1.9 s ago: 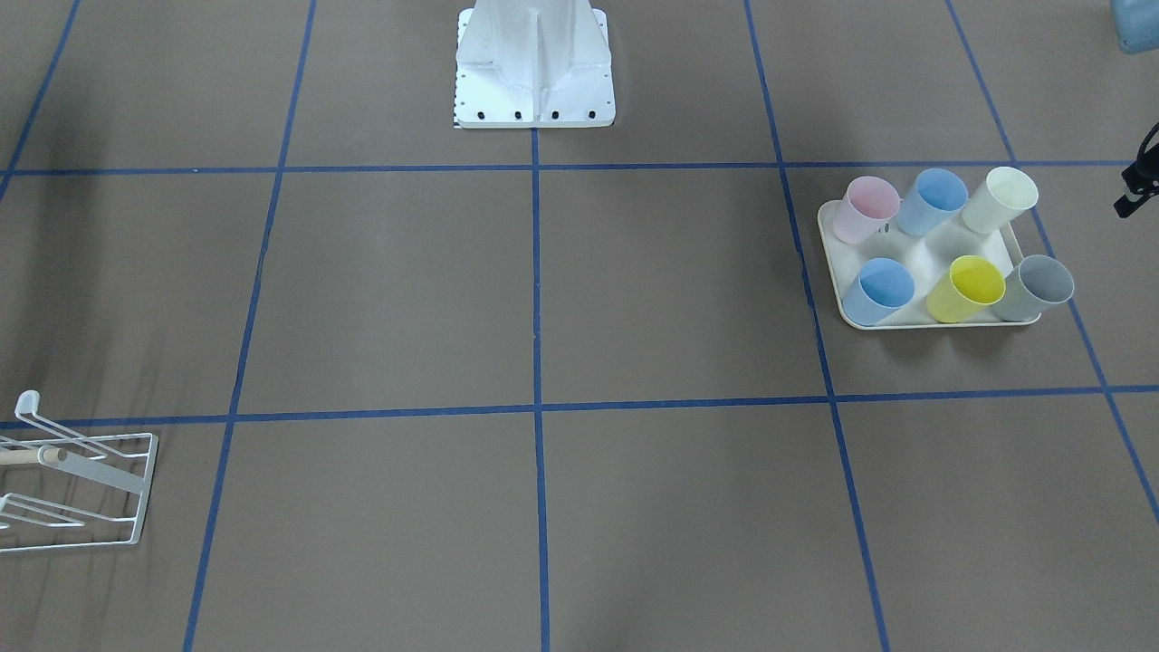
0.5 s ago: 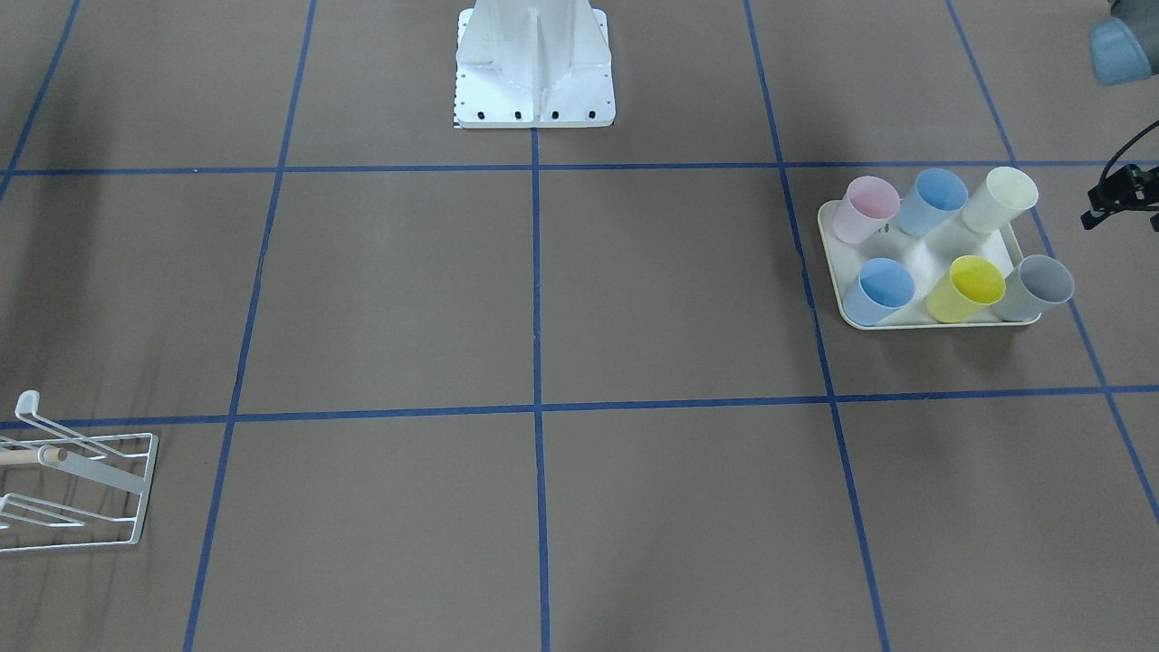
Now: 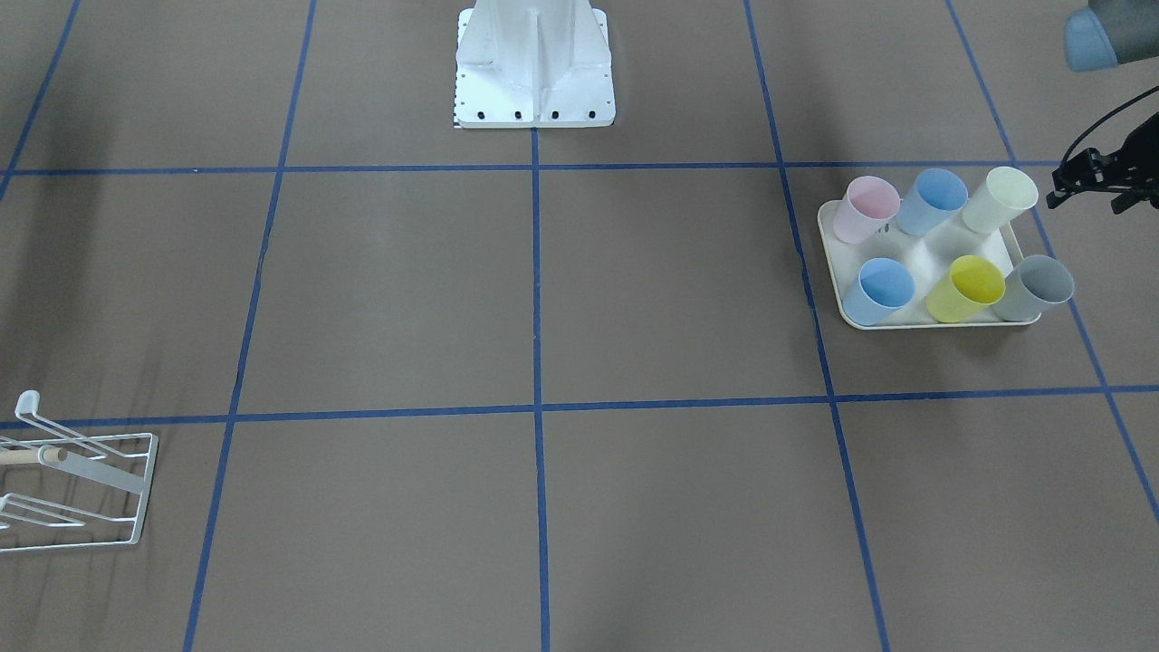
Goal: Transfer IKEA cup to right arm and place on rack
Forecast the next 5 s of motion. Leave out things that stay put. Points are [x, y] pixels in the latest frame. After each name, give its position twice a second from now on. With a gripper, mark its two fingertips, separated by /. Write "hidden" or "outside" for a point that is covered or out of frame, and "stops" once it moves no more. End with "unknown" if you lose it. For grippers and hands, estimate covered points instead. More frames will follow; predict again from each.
cream white cup: [998, 199] [998, 199] [998, 199] [1006, 198] [1040, 194] [1042, 197] [955, 202] [793, 172] [694, 120] [595, 68] [557, 43]
robot's left gripper: [1110, 209]/[1051, 204] [1073, 200]/[1018, 195] [1057, 200]/[1009, 195] [1028, 198]/[1018, 197] [1059, 189]/[1058, 189] [1095, 187]/[1093, 187] [993, 196]/[992, 196] [817, 158]/[816, 158] [663, 105]/[662, 105] [605, 51]/[605, 50] [587, 29]/[586, 29]
robot's right gripper: outside outside outside outside outside outside outside [86, 248]/[26, 267] [212, 202]/[169, 229] [324, 141]/[287, 181] [397, 62]/[373, 122]

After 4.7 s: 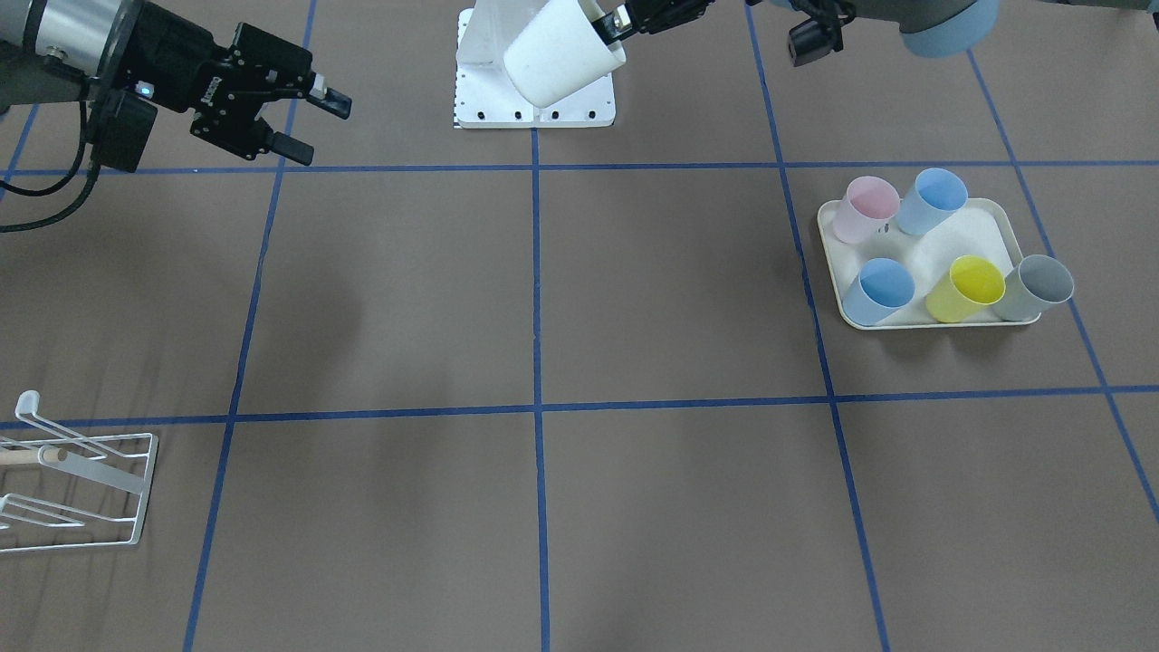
cream white cup: [561, 51] [555, 38] [548, 26] hidden hidden hidden hidden hidden hidden hidden hidden
robot's left gripper: [594, 39]/[593, 39] [586, 24]/[586, 24] [582, 7]/[581, 6] outside outside outside outside outside outside outside outside
robot's right gripper: [357, 113]/[322, 157] [410, 32]/[396, 100] outside/[448, 31] outside/[468, 5] outside outside outside outside outside outside outside

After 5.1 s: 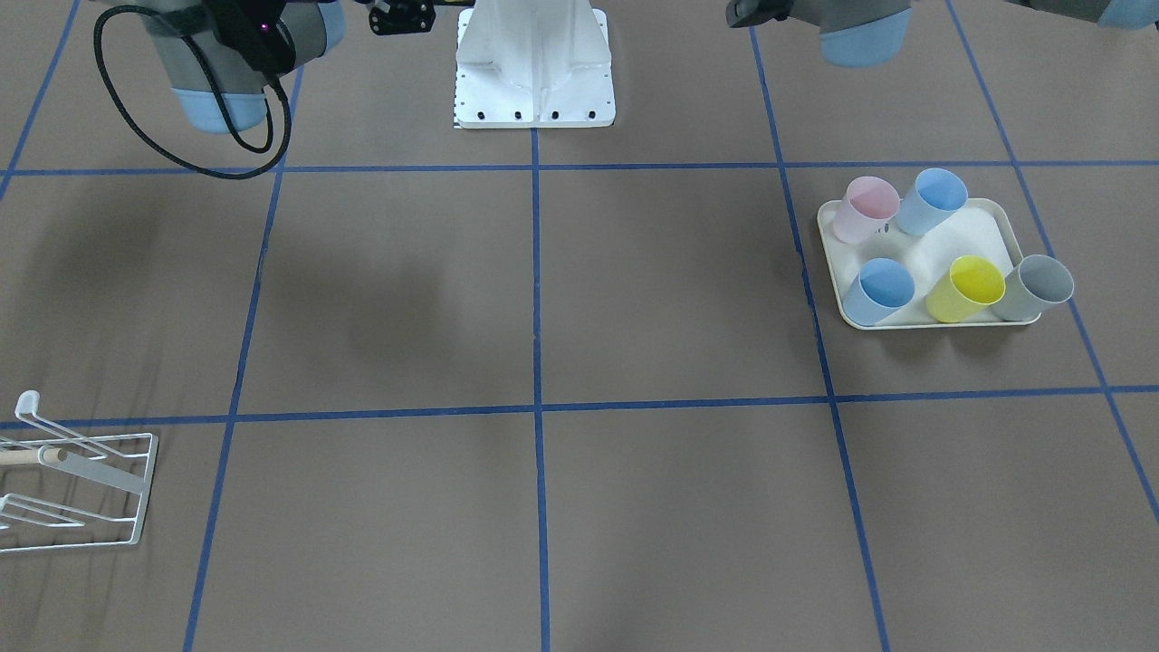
robot's left gripper: outside [667, 87]/[663, 50] [807, 190]/[776, 168] [847, 213]/[811, 199] [892, 236]/[853, 223] [968, 252]/[919, 242] [982, 252]/[930, 243] [982, 249]/[930, 240] [982, 249]/[930, 240] [981, 250]/[929, 240] [999, 254]/[944, 246]
robot's right gripper: outside [397, 138]/[396, 191] [181, 287]/[160, 326] outside outside outside outside outside outside outside outside

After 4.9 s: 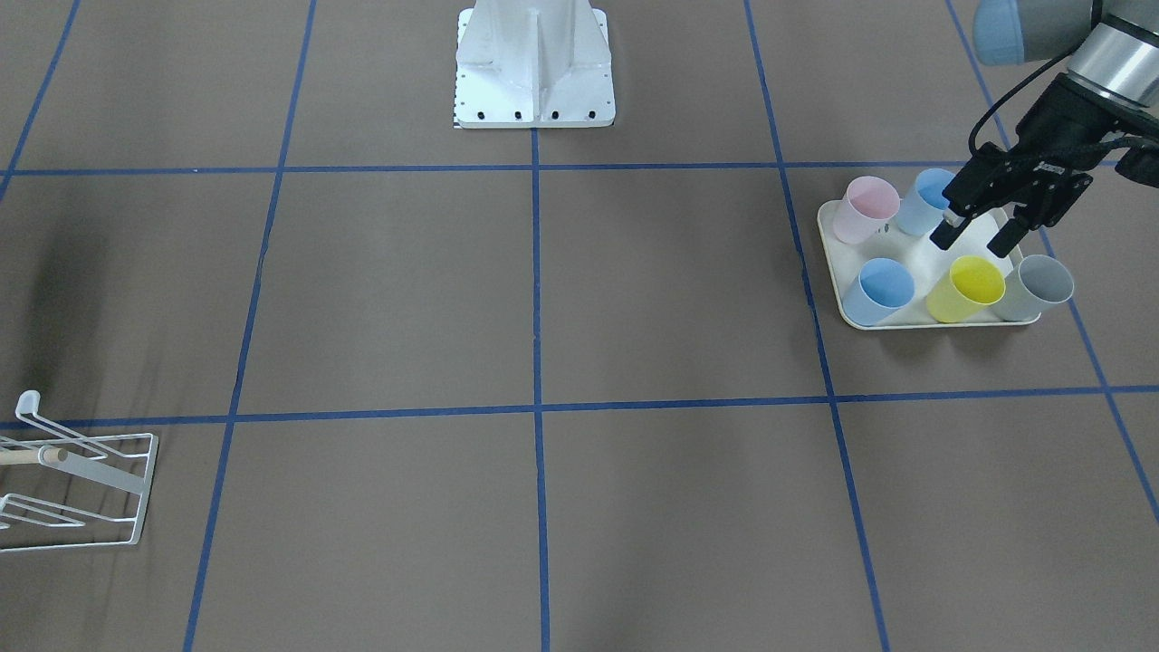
grey cup: [1032, 288] [1032, 288] [1032, 288] [1029, 283] [1026, 276] [1016, 265] [993, 246] [971, 227] [864, 191] [753, 141] [704, 87]
robot's left gripper: [992, 254]/[939, 245] [1078, 256]/[1011, 250] [1108, 259]/[1041, 254] [1109, 277]/[1045, 275] [1092, 286]/[1047, 285] [1076, 270]/[1075, 270] [1153, 256]/[1152, 256] [1076, 219]/[1075, 219] [865, 191]/[864, 191] [777, 132]/[776, 131] [719, 87]/[718, 86]
robot's right gripper: outside outside outside outside outside outside [97, 305]/[22, 324] [294, 226]/[228, 249] [439, 134]/[391, 179] [510, 6]/[479, 76] outside/[529, 5]

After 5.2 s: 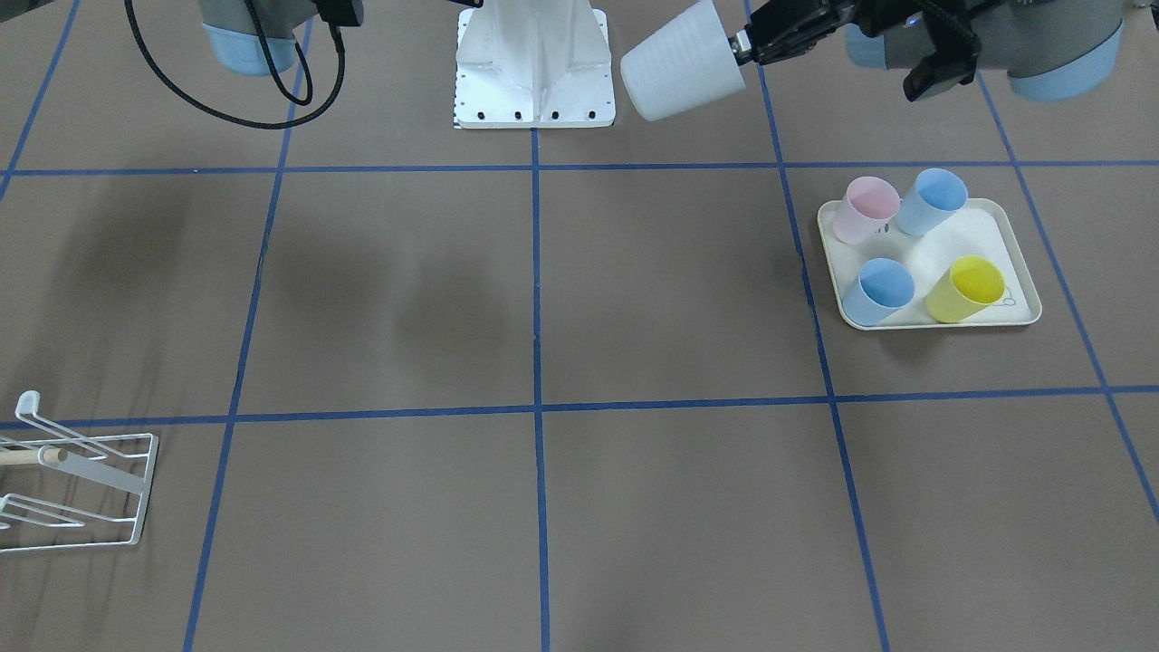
grey cup: [683, 63] [650, 9] hidden hidden hidden hidden hidden hidden hidden hidden [505, 76]
robot's left gripper: [704, 65]/[704, 64] outside outside outside outside outside outside outside outside outside [778, 103]/[784, 62]
robot's right gripper: outside outside outside outside outside outside outside outside outside outside [492, 70]/[481, 124]

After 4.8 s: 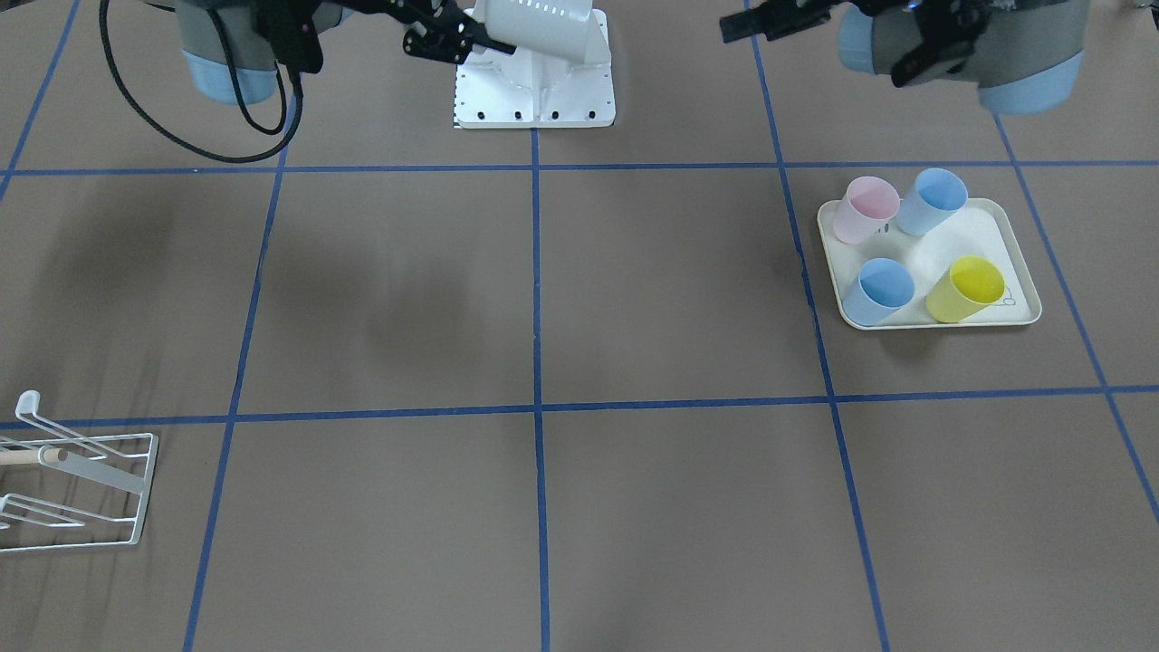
grey cup: [540, 20] [449, 165] [351, 301] [154, 333] [42, 351] hidden hidden hidden hidden hidden [13, 427]
robot's left gripper: [720, 30]/outside [894, 197]/[880, 164] [1031, 270]/[987, 248] [1087, 283]/[1032, 268] [1098, 282]/[1041, 269] [1098, 279]/[1041, 266] [1098, 274]/[1040, 261] [1097, 274]/[1040, 261] [1090, 275]/[1035, 267] [1049, 271]/[997, 268] [1030, 271]/[981, 271]
robot's right gripper: outside/[521, 44] [448, 180]/[421, 219] [358, 279]/[313, 305] [165, 322]/[107, 342] [3, 330]/outside outside outside outside outside outside outside

